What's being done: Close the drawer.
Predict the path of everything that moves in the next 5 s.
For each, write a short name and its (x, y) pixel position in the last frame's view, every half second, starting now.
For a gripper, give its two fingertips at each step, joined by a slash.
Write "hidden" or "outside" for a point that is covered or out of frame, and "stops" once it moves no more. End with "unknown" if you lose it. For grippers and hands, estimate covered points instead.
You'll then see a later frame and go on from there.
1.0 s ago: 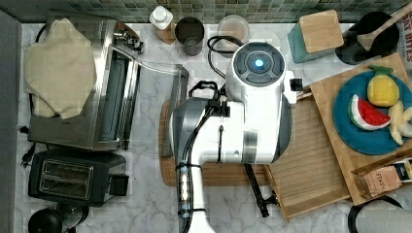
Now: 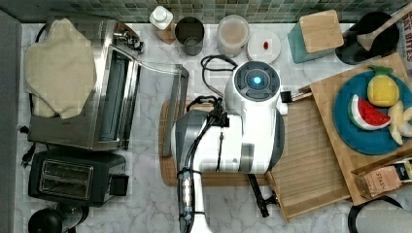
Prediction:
wooden drawer with black handle: (304, 153) (304, 153) (304, 153) (304, 153) (304, 153) (310, 151) (319, 148) (332, 144) (355, 136) (364, 133) (364, 133)
gripper: (237, 125)/(232, 122) (223, 139)/(217, 139) (223, 147)/(217, 148) (227, 159)/(222, 161) (233, 166)/(229, 168) (246, 171)/(241, 173) (250, 169)/(245, 171) (272, 159)/(267, 161) (307, 150)/(303, 152) (311, 150)/(306, 152) (311, 150)/(306, 151)

